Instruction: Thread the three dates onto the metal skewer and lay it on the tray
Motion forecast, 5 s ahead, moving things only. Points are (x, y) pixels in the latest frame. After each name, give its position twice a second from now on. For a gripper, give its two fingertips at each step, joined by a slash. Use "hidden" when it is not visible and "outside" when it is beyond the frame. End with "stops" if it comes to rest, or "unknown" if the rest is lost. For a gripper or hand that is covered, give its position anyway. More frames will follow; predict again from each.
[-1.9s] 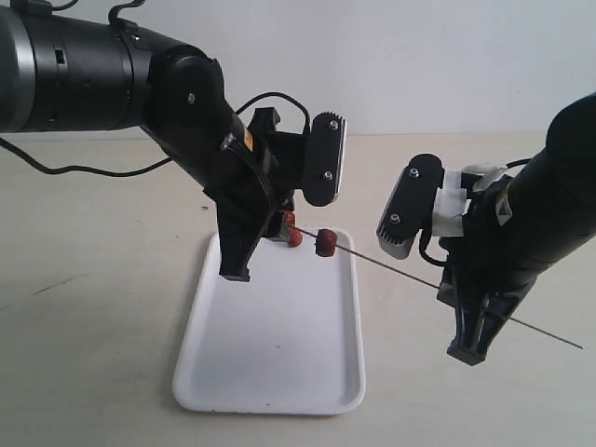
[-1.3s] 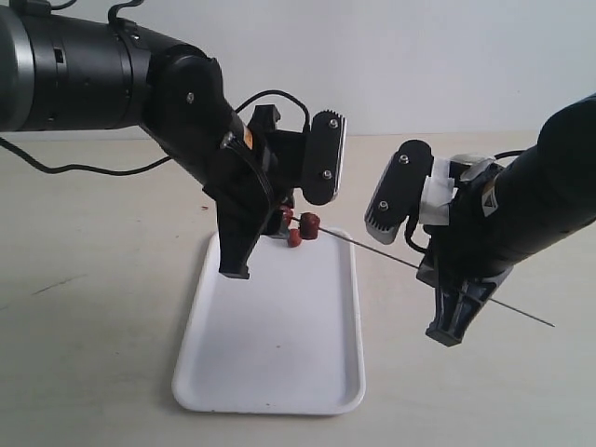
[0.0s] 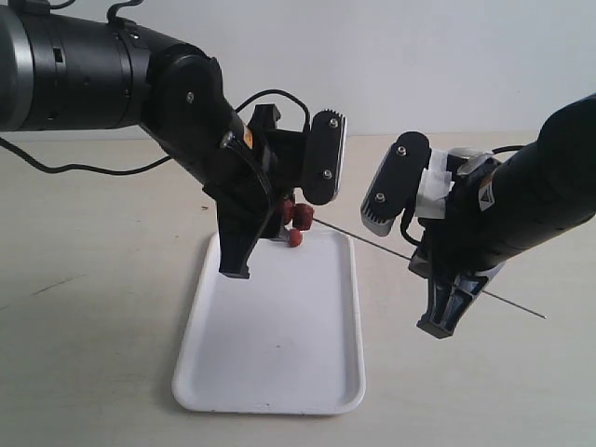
thin metal skewer: (404, 258) (404, 254) (404, 251) (441, 239) (501, 223) (508, 221) (517, 221) (532, 220) stops
dark red date: (303, 217) (309, 213) (316, 210) (354, 189) (410, 158) (418, 155) (427, 151) (441, 146) stops
dark red date: (284, 211) (291, 206) (298, 200) (337, 177) (395, 146) (404, 142) (413, 139) (427, 133) stops
robot's left gripper: (292, 207)/(285, 244) (304, 200)/(296, 246) (297, 178)/(287, 237) (189, 97)/(201, 151) (235, 183)/(257, 221) (251, 189)/(294, 193) (261, 214)/(305, 218) (266, 227)/(309, 231) (271, 228)/(314, 234) (271, 240)/(311, 248) (266, 238)/(302, 247)
robot's right gripper: (417, 272)/(418, 270) (416, 270)/(417, 268) (415, 269)/(416, 267) (448, 253)/(449, 251) (500, 222)/(501, 221) (502, 221)/(504, 220) (505, 221)/(507, 220) (523, 218)/(525, 217) (523, 217)/(525, 216) (522, 217)/(524, 215) (518, 216)/(520, 214)

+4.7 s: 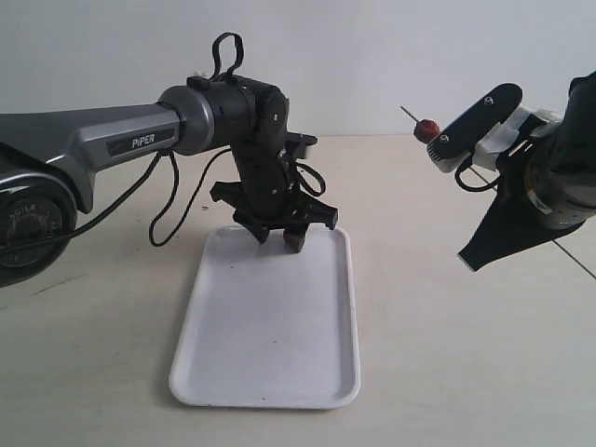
thin metal skewer: (530, 219) (529, 219) (528, 219) (528, 219) (525, 219) (505, 232) (473, 240) (460, 234) (458, 231) (455, 232) (451, 232)
dark red date: (441, 143) (440, 143) (440, 143) (440, 143) (436, 148) (413, 184) (379, 217) (368, 219) (365, 220) (363, 223) (360, 225)
dark red date: (426, 131) (426, 131) (426, 130) (426, 130) (422, 136) (395, 174) (359, 210) (347, 214) (345, 216) (343, 219) (339, 221)
small red date: (291, 237) (290, 237) (290, 237) hidden hidden hidden (297, 192) (290, 209) (287, 218) (288, 214) (289, 210)
robot's left gripper: (267, 239)/(303, 248) (267, 237)/(303, 247) (271, 239)/(301, 247) (276, 241)/(295, 246) (268, 215)/(286, 223) (265, 185)/(276, 200) (287, 191)/(290, 208) (283, 210)/(282, 228) stops
robot's right gripper: (520, 216)/(522, 215) (518, 216)/(520, 214) (518, 216)/(520, 214) (518, 216)/(520, 214) (518, 216)/(520, 214) (511, 236)/(513, 234) (480, 252)/(481, 250) (478, 242)/(479, 240) (482, 238)/(482, 236) (466, 239)/(466, 237) (471, 236)/(471, 234)

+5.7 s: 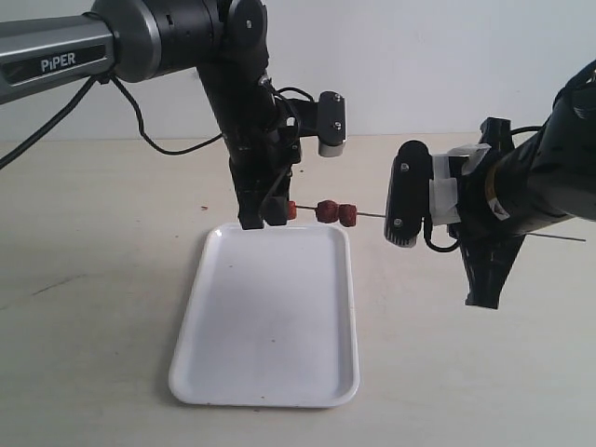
thin metal skewer: (435, 223) (423, 222) (400, 223) (396, 222) (392, 220) (392, 219) (392, 219) (408, 224) (415, 242) (351, 288) (305, 296)
dark red date: (347, 215) (337, 217) (330, 219) (343, 220) (352, 218) (354, 217) (353, 216) (374, 207) (390, 202) (335, 231) (299, 238)
dark red date: (327, 211) (317, 213) (310, 216) (323, 217) (333, 214) (335, 213) (335, 212) (360, 199) (383, 190) (333, 224) (298, 233)
small red date: (289, 210) (287, 210) (294, 212) (306, 215) (317, 211) (319, 210) (318, 209) (347, 191) (376, 178) (331, 218) (297, 228)
robot's left gripper: (284, 207)/(281, 225) (284, 207)/(281, 225) (292, 210)/(289, 228) (305, 214)/(302, 232) (317, 210)/(315, 228) (319, 207)/(316, 233) (310, 188)/(310, 228) (239, 114)/(244, 126) (151, 67)/(152, 67) (55, 43)/(57, 43) outside
robot's right gripper: (456, 228)/(456, 226) (443, 228)/(443, 226) (422, 228)/(422, 226) (419, 227)/(419, 225) (416, 226)/(416, 224) (416, 226)/(416, 224) (416, 226)/(416, 224) (422, 228)/(423, 227) (420, 260)/(422, 259) (341, 299)/(343, 299) (302, 301)/(304, 301)

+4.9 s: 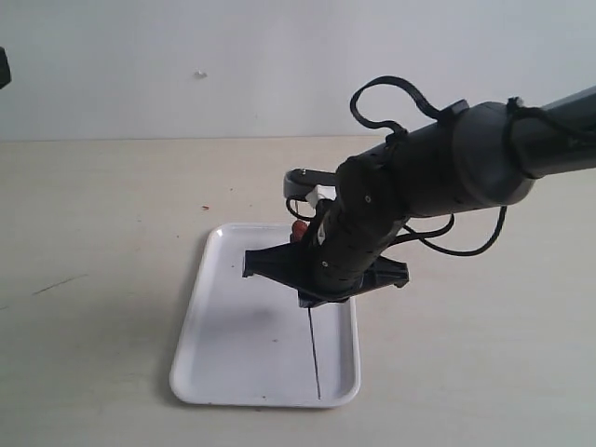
thin metal skewer: (307, 295) (295, 299) (286, 302) (285, 303) (284, 304) (300, 305) stops
dark red date: (301, 237) (291, 242) (284, 248) (284, 254) hidden hidden (297, 265) stops
dark red date: (300, 232) (291, 237) (284, 242) (284, 248) hidden hidden (295, 254) stops
small red date: (299, 227) (291, 231) (284, 236) (284, 242) hidden hidden (294, 243) stops
robot's left gripper: outside/(1, 61) outside outside outside outside outside (31, 92)/(32, 93) (42, 107)/(43, 108) (45, 120)/(46, 120) outside outside
robot's right gripper: (306, 300)/(308, 300) (294, 307)/(303, 307) (278, 302)/(316, 306) (281, 305)/(325, 308) (276, 284)/(320, 287) (277, 285)/(322, 287) (330, 217)/(331, 217) (389, 209)/(390, 209) stops

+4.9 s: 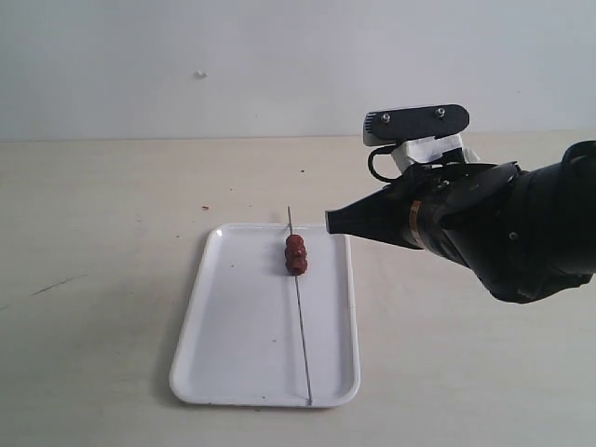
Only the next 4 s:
robot's right gripper: (390, 207)/(390, 207) (390, 207)/(390, 207) (494, 141)/(494, 141) outside outside outside stops

